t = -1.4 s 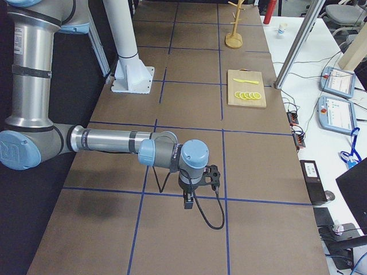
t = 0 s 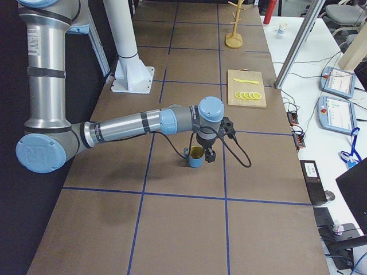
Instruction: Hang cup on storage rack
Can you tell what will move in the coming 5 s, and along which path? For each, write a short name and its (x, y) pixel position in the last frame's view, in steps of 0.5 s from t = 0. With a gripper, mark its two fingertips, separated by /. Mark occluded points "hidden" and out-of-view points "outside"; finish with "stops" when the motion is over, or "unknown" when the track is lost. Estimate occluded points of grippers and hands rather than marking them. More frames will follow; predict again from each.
blue cup with yellow interior: (196, 156) (196, 156) (196, 156) (196, 156) (196, 156) (196, 156) (196, 152) (199, 141) (206, 117) (207, 100) (203, 90)
robot's right gripper: (200, 143)/(207, 161) (200, 144)/(209, 159) (198, 148)/(207, 162) (195, 151)/(204, 165) (195, 152)/(204, 166) (196, 155)/(204, 168) (199, 157)/(201, 162) (203, 147)/(203, 147) (211, 122)/(212, 123) (212, 98)/(212, 99) (203, 86)/(203, 86)

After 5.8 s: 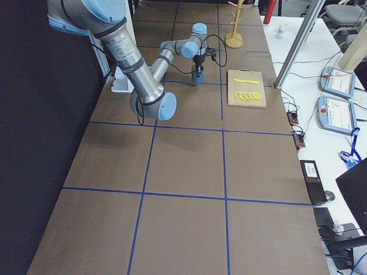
robot's left gripper: outside outside outside outside outside outside outside outside/(207, 0) (214, 5)/(205, 8) (212, 20)/(201, 22) (207, 40)/(196, 43)
robot's right gripper: (198, 77)/(198, 77) (197, 78)/(197, 78) (196, 76)/(196, 78) (200, 64)/(201, 73) (214, 65)/(216, 75) (225, 90)/(231, 101) (217, 128)/(225, 142) (195, 167)/(201, 185) (182, 178)/(185, 198) stops

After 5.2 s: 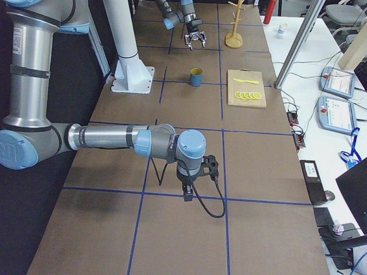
blue cup with yellow interior: (196, 77) (196, 77) (196, 77) (196, 77) (196, 78) (199, 74) (212, 61) (224, 48) (235, 34) (246, 19) (251, 12)
robot's left gripper: (202, 49)/(191, 52) (199, 61)/(188, 64) (197, 69)/(185, 72) (197, 74)/(186, 77) (194, 76)/(190, 78) (194, 75)/(191, 76) (200, 68)/(199, 68) (213, 55)/(214, 53) (236, 31)/(238, 28) (246, 16)/(248, 13) (247, 12)/(248, 9)

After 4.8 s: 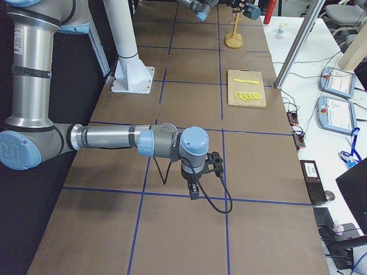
blue cup with yellow interior: (252, 11) (250, 12) (248, 12) (246, 12) (244, 13) stops
robot's left gripper: (248, 13)/(249, 10) (245, 11)/(246, 8) (243, 11)/(244, 8) (242, 12)/(243, 9) (239, 13)/(241, 10) (239, 14)/(240, 11) (234, 16)/(241, 5) (226, 10)/outside (214, 3)/outside (209, 10)/(211, 1) (209, 15)/(207, 14)

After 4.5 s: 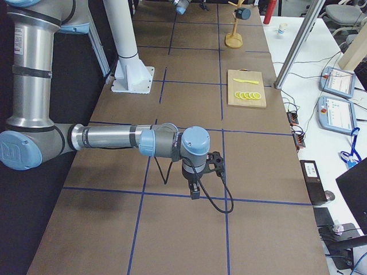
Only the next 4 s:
robot's left gripper: (209, 10)/(211, 1) (209, 15)/(207, 13) (214, 11)/(210, 16) outside/(216, 6) outside outside outside stops

